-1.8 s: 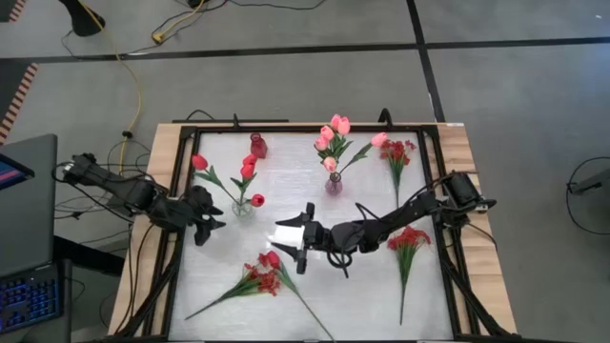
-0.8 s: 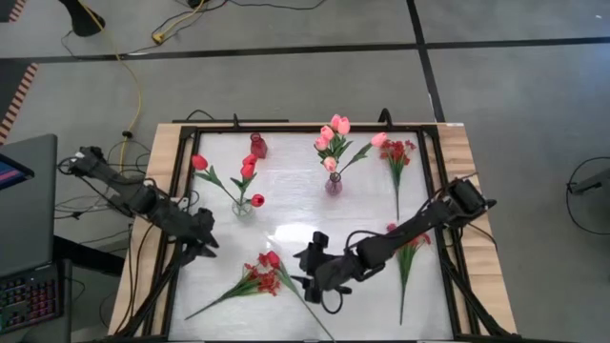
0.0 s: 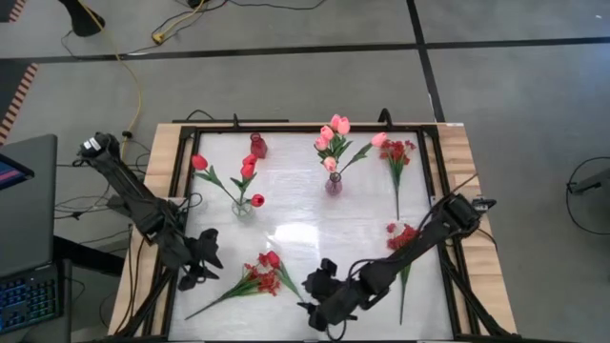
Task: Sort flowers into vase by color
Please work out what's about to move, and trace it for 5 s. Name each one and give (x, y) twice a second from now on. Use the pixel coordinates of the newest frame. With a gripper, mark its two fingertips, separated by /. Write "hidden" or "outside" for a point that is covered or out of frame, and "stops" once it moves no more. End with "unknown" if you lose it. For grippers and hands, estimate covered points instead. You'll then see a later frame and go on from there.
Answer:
red tulip: (294, 289) (294, 289) (294, 289) (290, 289) (293, 282) (317, 241) (312, 238) (307, 234) (304, 235) (304, 241) (297, 245)
red flower bunch: (244, 285) (244, 285) (244, 285) (238, 292) (234, 298) stops
robot's left gripper: (222, 269)/(218, 278) (226, 273)/(223, 282) (229, 274)/(226, 283) (230, 274)/(226, 283) (230, 274)/(226, 283) (241, 274)/(236, 284) (262, 284)/(258, 294) (276, 272)/(273, 282) (284, 253)/(282, 264) (286, 251)/(283, 262) (292, 254)/(290, 264)
robot's right gripper: (298, 303)/(303, 284) (294, 303)/(300, 284) (296, 301)/(303, 283) (300, 305)/(305, 291) (311, 291)/(311, 291) (329, 250)/(329, 250) (318, 250)/(318, 250) (308, 251)/(308, 250) (318, 237)/(318, 237) (316, 246)/(316, 245) (306, 250)/(306, 250)

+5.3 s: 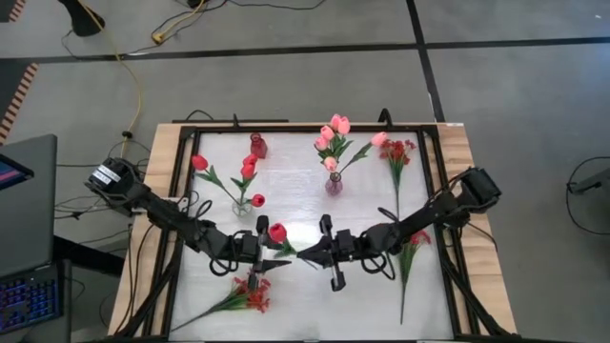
red tulip: (288, 248) (274, 252) (271, 249) (270, 243) (272, 234) (271, 231) (271, 231) (259, 219) (224, 198) (218, 188) (218, 188)
robot's left gripper: (293, 252)/(292, 262) (294, 251)/(292, 261) (288, 250)/(286, 260) (287, 249)/(285, 259) (288, 242)/(287, 252) (288, 242)/(288, 248) (289, 242)/(289, 242) (277, 230)/(277, 230) (240, 213)/(240, 213) (230, 199)/(230, 199) (229, 195)/(229, 195)
robot's right gripper: (298, 254)/(298, 254) (285, 255)/(285, 255) (285, 256)/(285, 255) (283, 248)/(283, 247) (283, 242)/(283, 242) (282, 237)/(282, 236) (282, 239)/(282, 235) (288, 248)/(287, 225) (295, 253)/(294, 230) stops

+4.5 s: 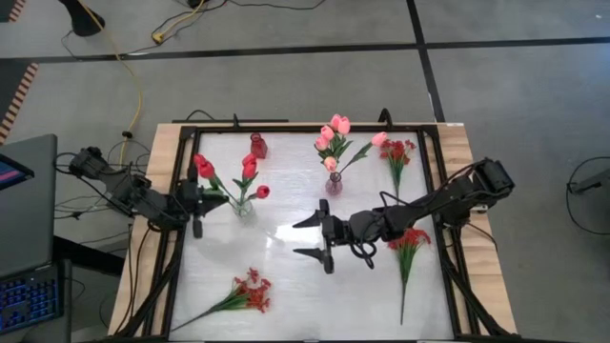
red tulip: (218, 188) (218, 188) (220, 190) (225, 194) (229, 196) (235, 200) (239, 201) stops
robot's left gripper: (230, 199)/(230, 199) (229, 195)/(229, 195) (230, 196)/(230, 196) (235, 202)/(235, 202) (236, 205)/(236, 205) (236, 204)/(237, 208) (233, 210)/(233, 220) (219, 235)/(217, 245) (204, 273)/(203, 283) (207, 306)/(205, 316) (212, 304)/(211, 315)
robot's right gripper: (293, 249)/(293, 226) (293, 249)/(293, 226) (293, 249)/(293, 226) (293, 249)/(293, 226) (293, 250)/(293, 226) (293, 250)/(293, 226) (293, 250)/(293, 227) (295, 255)/(294, 232) (303, 278)/(299, 253) (306, 285)/(302, 260) (307, 285)/(303, 260)

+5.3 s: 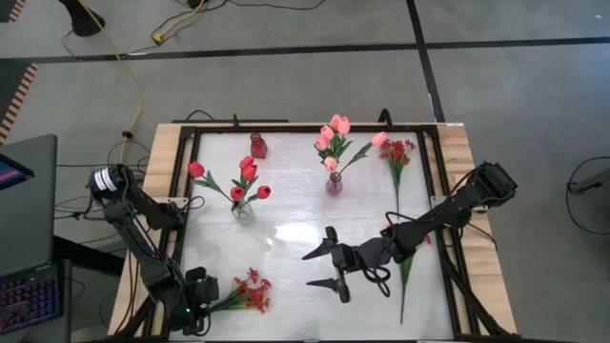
red flower bunch: (235, 299) (235, 299) (248, 305) (216, 248) (211, 184) (215, 123) (219, 61) (226, 53) (238, 77) (252, 86) (250, 85)
robot's left gripper: (210, 304)/(210, 315) (211, 310)/(211, 315) (222, 313)/(222, 313) (225, 255)/(225, 255) (197, 156)/(197, 156) (204, 109)/(204, 109) (224, 80)/(224, 80) (232, 78)/(232, 78) (246, 103)/(246, 103) (254, 111)/(254, 111) (252, 109)/(252, 109)
robot's right gripper: (307, 283)/(303, 259) (307, 283)/(303, 259) (307, 283)/(303, 259) (305, 279)/(302, 255) (304, 268)/(302, 245) (299, 244)/(300, 222) (301, 243)/(302, 221) (309, 252)/(308, 230) (309, 244)/(310, 223) stops

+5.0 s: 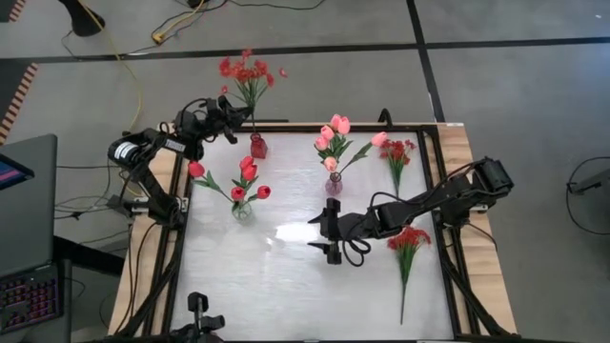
red flower bunch: (250, 85) (253, 88) (258, 96) (263, 104) (266, 109) (265, 111) stops
robot's left gripper: (252, 109)/(252, 109) (254, 111)/(254, 111) (262, 121)/(262, 121) (261, 126)/(261, 126) (261, 126)/(261, 130) (258, 129)/(259, 136) (244, 130)/(249, 139) (217, 131)/(227, 137) (206, 104)/(215, 111) (210, 124)/(210, 137) (230, 153)/(227, 168)
robot's right gripper: (308, 243)/(309, 222) (308, 243)/(309, 222) (307, 243)/(308, 222) (307, 243)/(308, 222) (307, 243)/(308, 222) (307, 242)/(308, 221) (307, 239)/(310, 220) (318, 241)/(325, 223) (319, 246)/(327, 228) (325, 248)/(333, 231) (367, 264)/(383, 253)

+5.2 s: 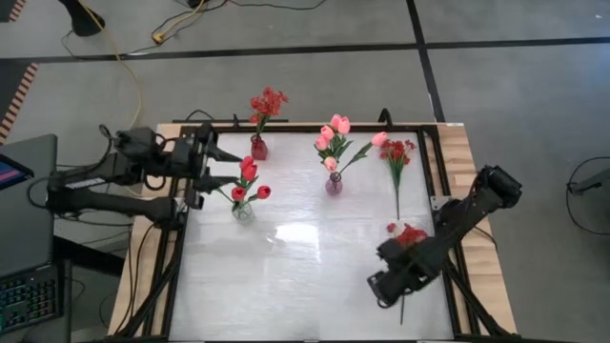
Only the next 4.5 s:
red flower bunch: (406, 259) (406, 259) (406, 259) (397, 255) (357, 241) (346, 229) (318, 178) (302, 176) stops
robot's left gripper: (242, 160)/(239, 176) (255, 179)/(251, 195) (253, 173)/(250, 189) (253, 170)/(251, 186) (253, 171)/(251, 188) (253, 176)/(250, 193) (267, 177)/(264, 193) (276, 179)/(273, 195) (283, 178)/(281, 193) (281, 180)/(279, 192)
robot's right gripper: (385, 278)/(403, 269) (397, 285)/(416, 278) (398, 280)/(414, 275) (405, 276)/(407, 275) (371, 262)/(371, 262) (336, 244)/(336, 242) (299, 194)/(299, 192) (278, 185)/(279, 183) stops

